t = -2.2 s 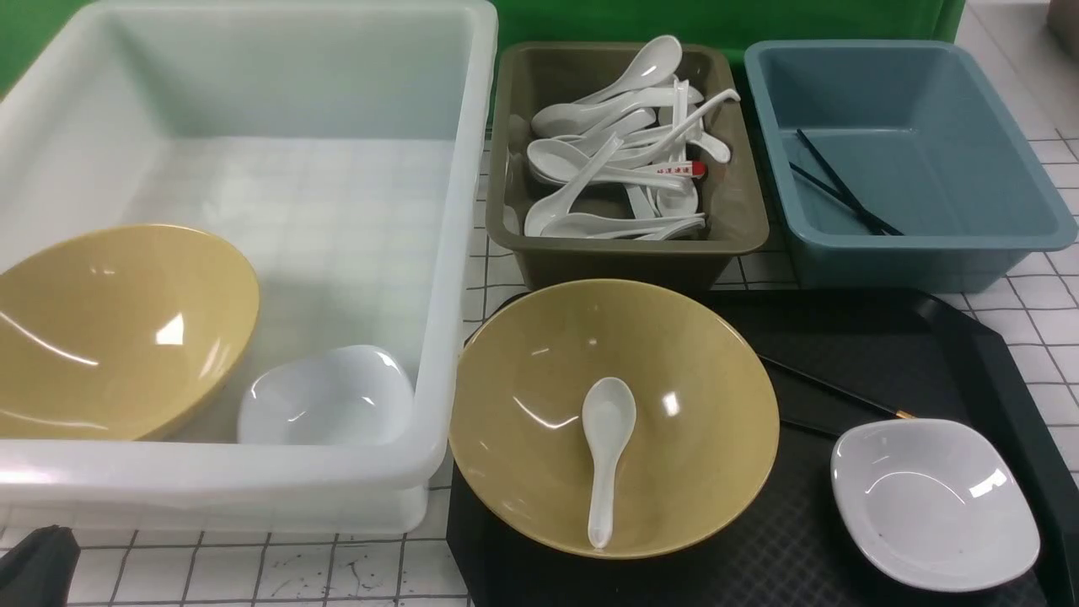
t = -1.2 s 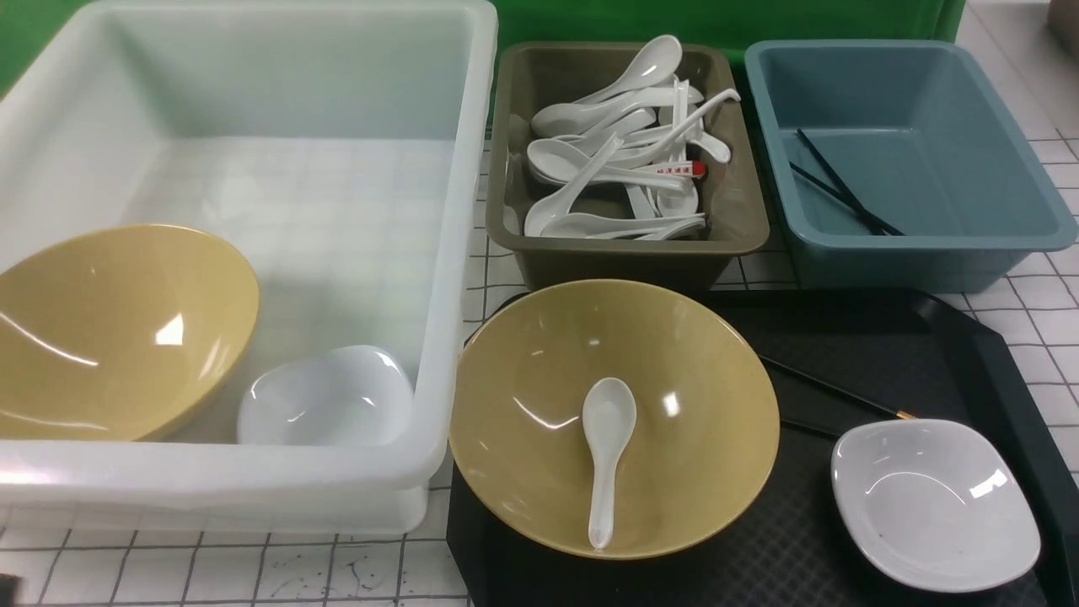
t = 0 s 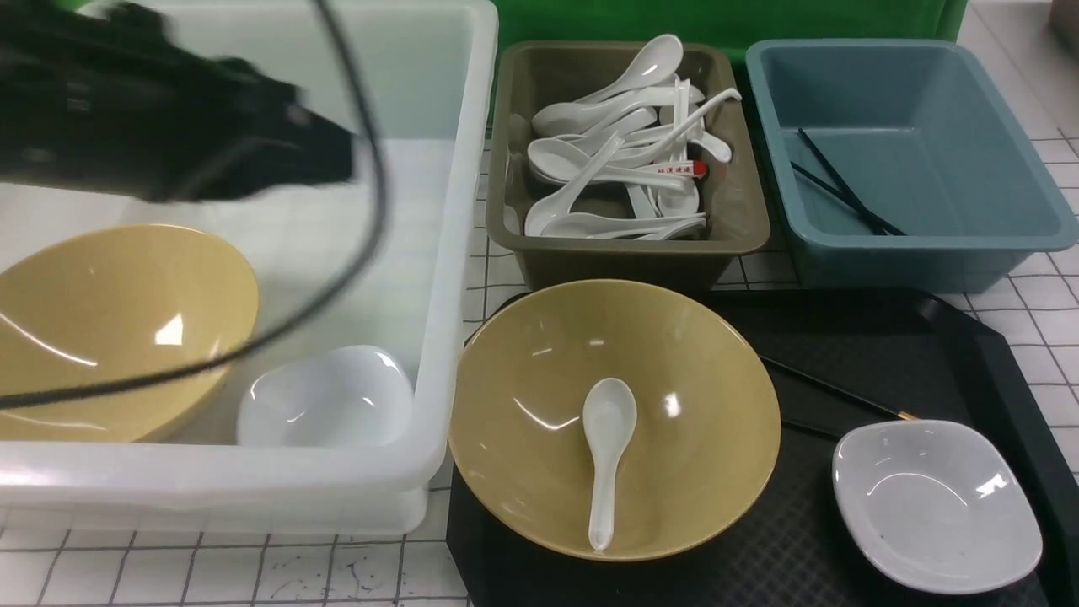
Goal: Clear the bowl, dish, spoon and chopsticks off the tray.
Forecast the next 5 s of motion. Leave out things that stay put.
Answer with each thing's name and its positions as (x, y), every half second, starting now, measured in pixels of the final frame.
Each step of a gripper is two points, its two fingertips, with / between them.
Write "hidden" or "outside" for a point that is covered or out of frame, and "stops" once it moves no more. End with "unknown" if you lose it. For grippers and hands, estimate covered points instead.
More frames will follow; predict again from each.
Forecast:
white soup spoon: (607, 452) (607, 452) (607, 452) (647, 299) (687, 145) (671, 194) (674, 194) hidden hidden (674, 194) (674, 194)
large yellow bowl: (614, 418) (614, 418) (614, 418) (614, 418) (614, 418) (614, 418) (624, 435) (654, 334) (436, 289) (124, 302) (114, 321)
robot's left gripper: (350, 162)/(351, 162) (599, 351)/(608, 358) (595, 410)/(656, 456) (617, 429)/(627, 436) (684, 97)/(696, 104) (584, 141)/(646, 182) (548, 310)/(597, 353) (633, 290)/(635, 292) (129, 16)/(132, 17) outside outside
robot's right gripper: outside (1044, 517)/(1048, 514) (1015, 480)/(1020, 477) (1008, 473)/(1013, 470) (1000, 462)/(1006, 459) (998, 462)/(1005, 458) (1000, 459)/(1006, 456) (1000, 459)/(1007, 455) (1002, 460)/(1008, 456) (954, 493)/(982, 481) (943, 442)/(1014, 416)

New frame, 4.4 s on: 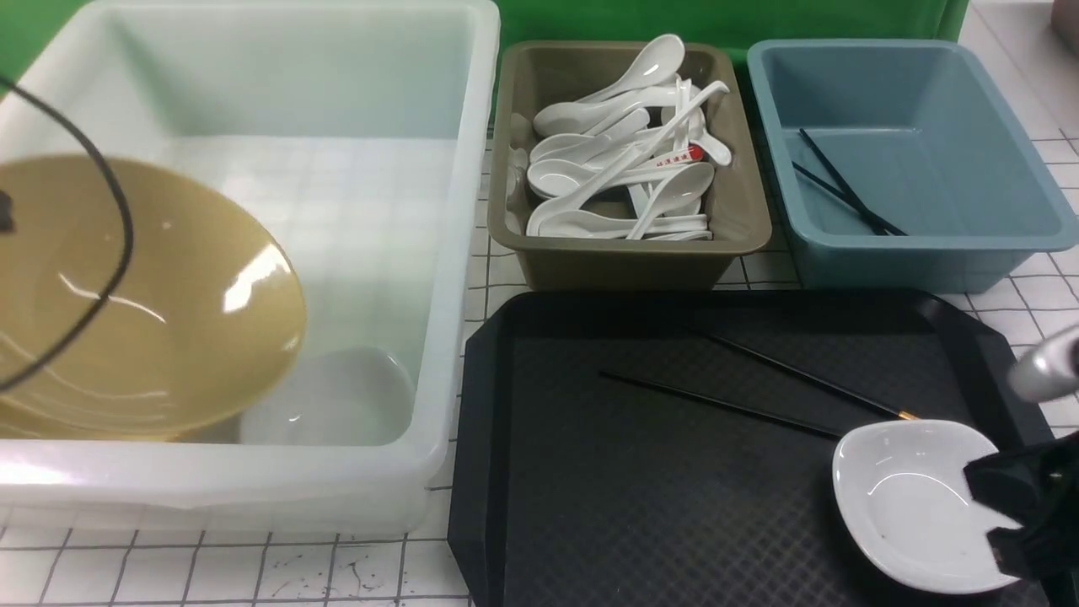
large yellow bowl: (126, 298) (116, 317) (110, 329) (110, 329) (110, 328) (111, 326) (111, 325) (109, 327) (81, 336) stops
small white dish: (936, 504) (936, 504) (919, 508) (740, 378) (474, 219) (382, 326) (327, 391) (326, 392) (316, 414) stops
plain black chopstick: (755, 415) (755, 415) (755, 415) (755, 415) (755, 415) (755, 415) (755, 415) (755, 415) (755, 415) (760, 423) (791, 395)
robot's left gripper: outside outside outside outside outside outside outside (287, 256)/(287, 256) (244, 257)/(244, 257) (339, 151)/(340, 152) (163, 354)/(164, 354)
robot's right gripper: (976, 482)/(990, 475) (938, 481)/(1008, 454) (927, 490)/(980, 476) (929, 368)/(938, 365) (384, 213)/(393, 206) (343, 325)/(387, 278) (759, 298)/(810, 258) (810, 458)/(857, 422) (807, 436)/(856, 400) (785, 443)/(818, 399) (803, 459)/(808, 453)

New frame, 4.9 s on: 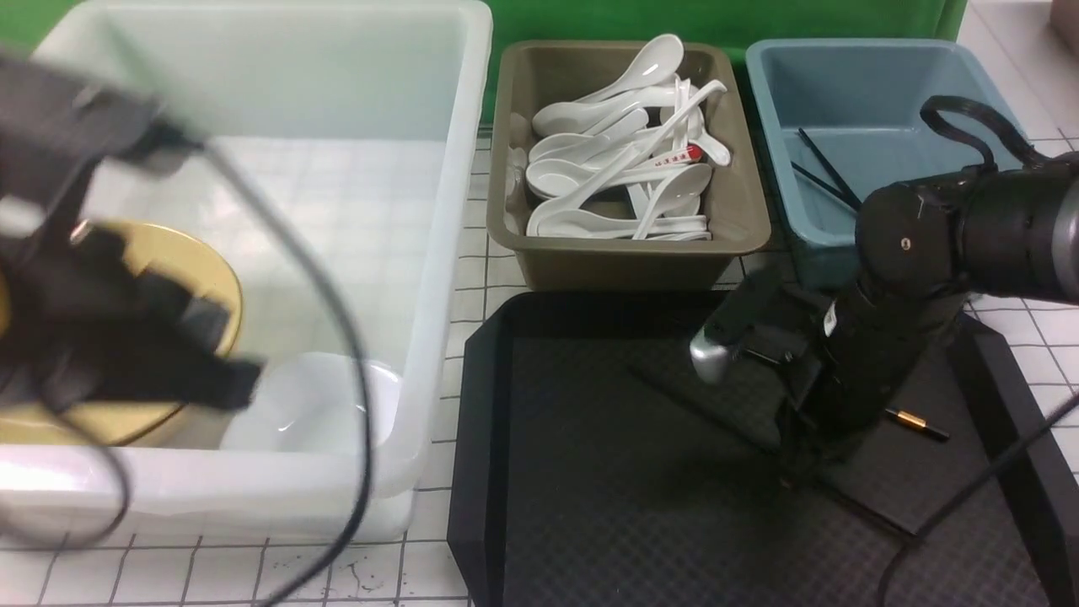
plain black chopstick: (777, 454) (845, 160) (841, 174) (836, 192) stops
black chopstick with gold band: (816, 381) (816, 381) (816, 381) (797, 396) (877, 182) (823, 185) stops
robot's left gripper: (207, 322)/(209, 323) (121, 416)/(122, 416) (122, 438)/(123, 439) (144, 422)/(145, 422) (136, 424)/(137, 424) (128, 431)/(129, 432) (127, 432)/(128, 432) (127, 432)/(128, 432) (125, 434)/(126, 434) (125, 434)/(126, 435) outside
robot's right gripper: (791, 462)/(795, 457) (864, 90)/(874, 85) (847, 266)/(887, 241) (856, 429)/(876, 411) (890, 212)/(898, 205) (917, 82)/(955, 70) outside outside outside stops

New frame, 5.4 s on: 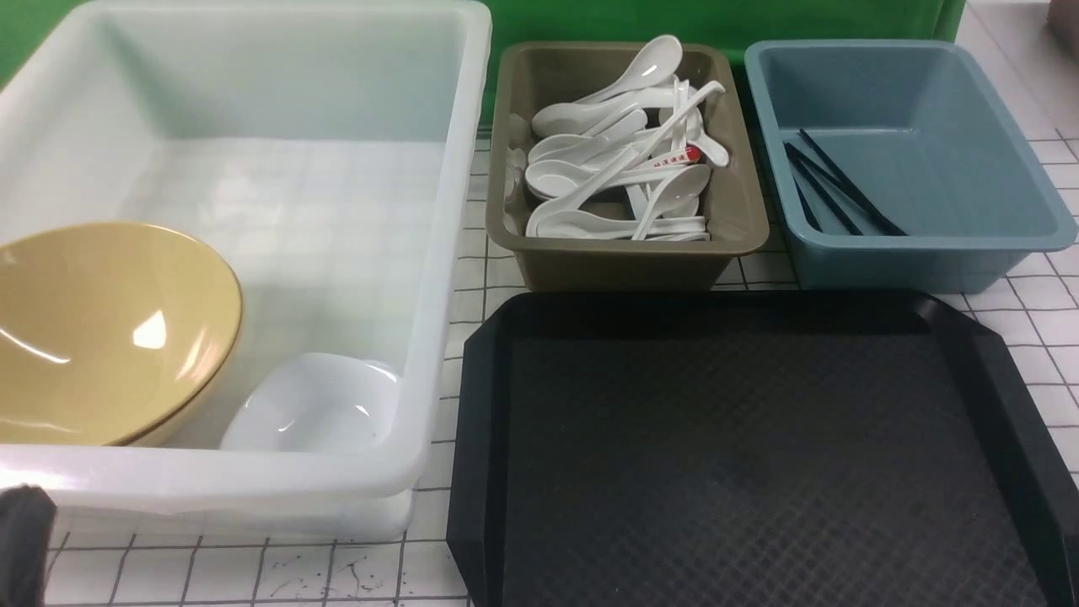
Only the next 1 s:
robot's left gripper: (19, 492)/(21, 492) (81, 550)/(82, 550) (81, 550)/(83, 550)

